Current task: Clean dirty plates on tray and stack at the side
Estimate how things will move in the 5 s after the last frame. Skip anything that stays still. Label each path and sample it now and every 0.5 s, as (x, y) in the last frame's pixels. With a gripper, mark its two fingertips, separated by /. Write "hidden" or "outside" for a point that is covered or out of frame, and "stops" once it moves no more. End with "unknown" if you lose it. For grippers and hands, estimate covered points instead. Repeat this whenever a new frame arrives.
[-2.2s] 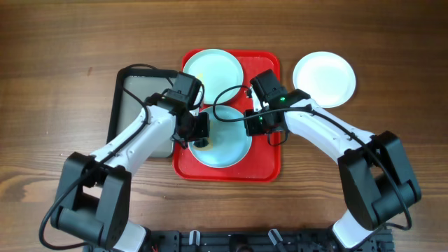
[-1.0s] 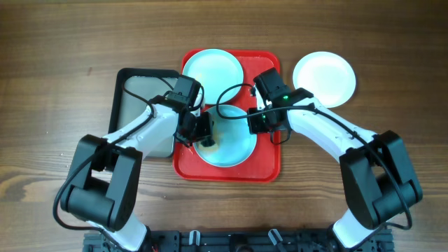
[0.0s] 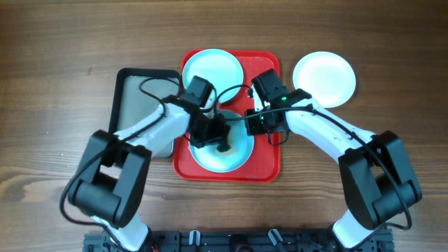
light blue plate: (221, 141) (221, 141) (221, 141) (223, 142) (223, 143) (223, 143) (214, 144) (209, 145) (209, 145) (210, 142) (211, 141)
yellow and green sponge: (224, 143) (202, 139) (204, 148) (226, 153) (236, 147) (239, 136) (220, 137) (207, 139) (204, 142) (209, 140) (201, 145)
robot's left gripper: (226, 139)/(226, 139) (203, 135)/(204, 135) (206, 144)/(206, 144) (229, 150)/(229, 150) (243, 143)/(243, 143) (240, 134)/(240, 134) (213, 133)/(213, 133) (205, 131)/(205, 131) (203, 137)/(203, 137) (205, 135)/(205, 135) (199, 142)/(200, 141)
robot's right gripper: (251, 127)/(251, 127) (250, 127)/(250, 127) (250, 127)/(250, 127) (250, 127)/(250, 127) (250, 127)/(250, 127) (250, 127)/(250, 127) (250, 127)/(250, 127) (241, 130)/(254, 129) (238, 134)/(243, 133) stops

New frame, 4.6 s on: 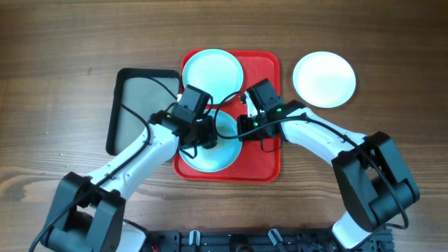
light blue plate: (211, 141) (211, 141) (211, 140) (211, 140) (216, 138) (222, 136) (227, 134) (226, 134) (225, 134) (219, 119) (205, 92)
yellow and green sponge: (211, 140) (199, 146) (211, 141) (204, 115) (180, 108) (156, 102) (137, 96) (138, 96) (138, 96) (138, 95) (138, 93)
robot's left gripper: (209, 134)/(209, 134) (197, 142)/(198, 142) (211, 137)/(211, 137) (205, 115)/(205, 115) (134, 99)/(134, 99) (136, 98)/(136, 98) (136, 97)/(137, 97) (137, 99)/(137, 98) (137, 99)/(137, 98) (136, 96)/(136, 96) (135, 93)/(135, 93)
robot's right gripper: (239, 133)/(239, 133) (240, 133)/(240, 133) (241, 133)/(241, 133) (236, 133)/(245, 133) (239, 133)/(241, 132) (256, 129)/(258, 129) (261, 113)/(266, 113) (250, 125)/(259, 124) (252, 127)/(257, 127) (256, 132)/(257, 132) (237, 82)/(238, 82)

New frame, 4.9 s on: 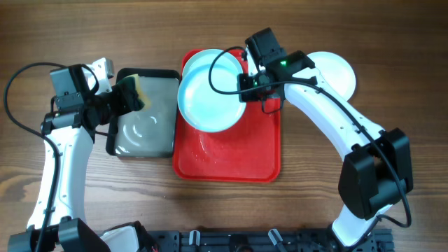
light blue plate: (211, 98) (182, 67) (152, 36) (139, 27) (152, 49) (166, 72) (219, 73) (271, 74) (324, 75) (310, 74) (311, 74)
robot's right gripper: (243, 92)/(244, 92) (195, 65)/(195, 65) (167, 32)/(167, 32) (156, 20)/(157, 20) (168, 51)/(168, 51) (195, 54)/(195, 54) (291, 53)/(291, 53) (365, 84)/(365, 84) (347, 88)/(351, 91) (286, 79)/(302, 82) (235, 71)/(252, 68)

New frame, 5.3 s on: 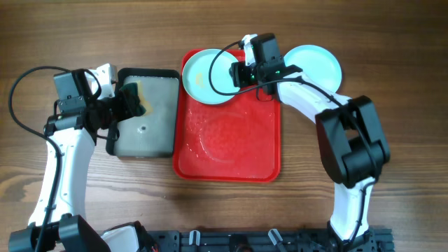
mint green plate: (213, 76) (219, 94) (228, 115) (230, 119) (229, 118) (227, 119) (226, 120) (223, 121) stops
yellow and green sponge: (139, 99) (139, 99) (141, 100) (142, 101) (145, 103) (148, 106) (151, 107) (169, 109) (191, 113) (204, 119) (203, 123)
robot's left gripper: (137, 99)/(138, 99) (137, 99)/(138, 99) (140, 100)/(140, 100) (140, 101)/(140, 101) (137, 101)/(137, 101) (144, 104)/(144, 104) (150, 103)/(150, 103) (166, 102)/(166, 102) (195, 107)/(196, 107) (207, 115)/(208, 115) (205, 118)/(205, 118)
robot's right gripper: (230, 71)/(246, 68) (244, 81)/(244, 81) (258, 112)/(262, 111) (257, 111)/(262, 111) (258, 115)/(258, 115) (257, 116)/(257, 116) (254, 118)/(256, 118) (252, 117)/(252, 117) stops

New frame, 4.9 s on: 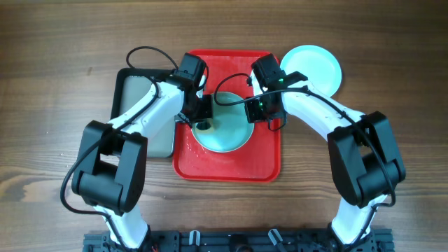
yellow and green sponge: (203, 122) (205, 125) (217, 125) (239, 129) (215, 105) (211, 119) (209, 128) (211, 127) (214, 122) (227, 123) (229, 134)
robot's left gripper: (206, 117)/(206, 117) (204, 121)/(205, 121) (219, 123)/(219, 123) (244, 128)/(244, 128) (215, 102)/(215, 102) (212, 115)/(212, 114) (210, 123)/(210, 123) (208, 120)/(209, 120) (215, 111)/(216, 111) (230, 115)/(232, 115) (232, 137)/(232, 137)

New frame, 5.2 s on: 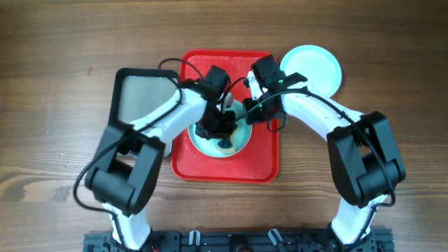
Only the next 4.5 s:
mint green plate: (220, 127) (220, 127) (220, 127) (220, 127) (220, 127) (205, 117) (182, 101) (157, 81) (141, 60) (140, 53)
yellow and green sponge: (226, 141) (164, 113) (148, 106) (143, 102) (143, 99) stops
robot's left gripper: (229, 136)/(229, 136) (166, 107)/(166, 107) (140, 97)/(140, 97) (137, 95)/(146, 94) (94, 54)/(125, 41) (66, 76)/(98, 53) (68, 81)/(100, 59) stops
robot's right gripper: (249, 117)/(249, 117) (249, 117)/(249, 117) (249, 117)/(249, 117) (248, 117)/(249, 117) (244, 118)/(254, 116) (250, 119)/(251, 119) (233, 83)/(233, 83) (181, 84)/(181, 84) (160, 42)/(160, 41) (160, 44)/(160, 43)

